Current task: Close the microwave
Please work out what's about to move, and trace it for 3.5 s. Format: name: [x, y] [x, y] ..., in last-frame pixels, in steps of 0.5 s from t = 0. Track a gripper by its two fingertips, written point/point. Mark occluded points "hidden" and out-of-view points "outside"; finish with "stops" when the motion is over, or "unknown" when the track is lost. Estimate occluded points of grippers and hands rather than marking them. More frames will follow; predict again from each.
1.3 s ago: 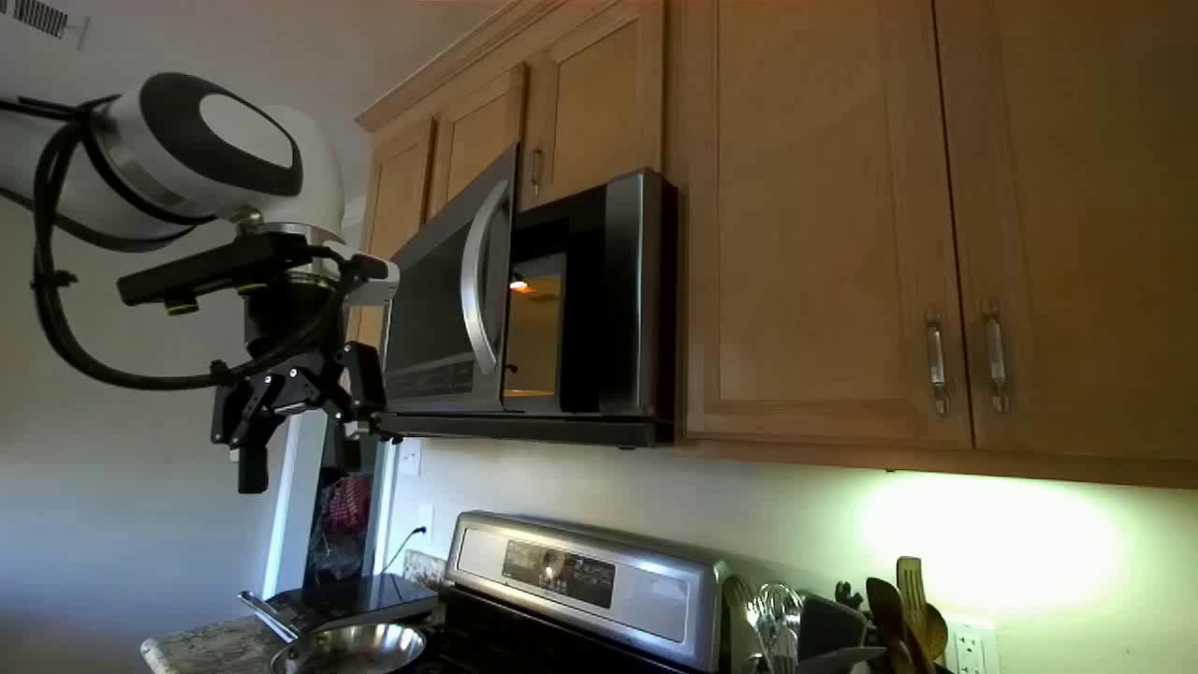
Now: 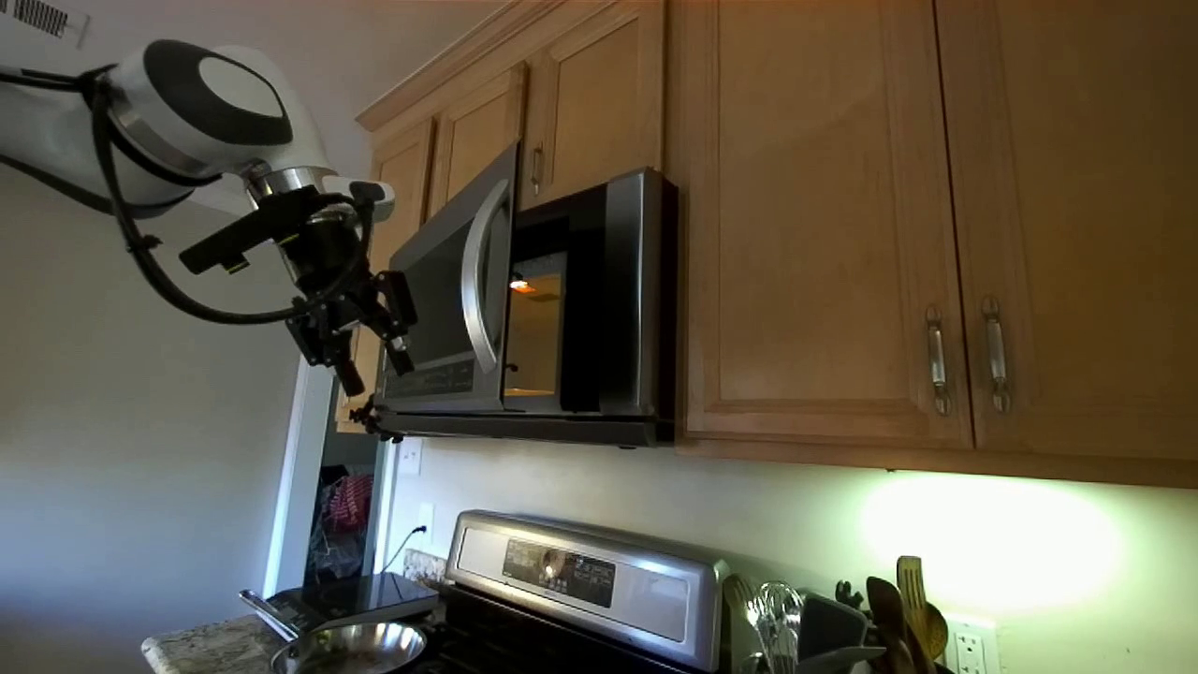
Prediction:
stainless steel microwave door: [446, 307] [446, 307] [459, 309] [475, 312] [487, 316] stops
black robot gripper: [356, 393]/[406, 371] [429, 350]/[458, 332] [484, 345]/[493, 330] [533, 350]/[525, 338] [562, 368]/[548, 357] [576, 380]/[560, 367] [544, 404]/[545, 394] [501, 431]/[525, 426]

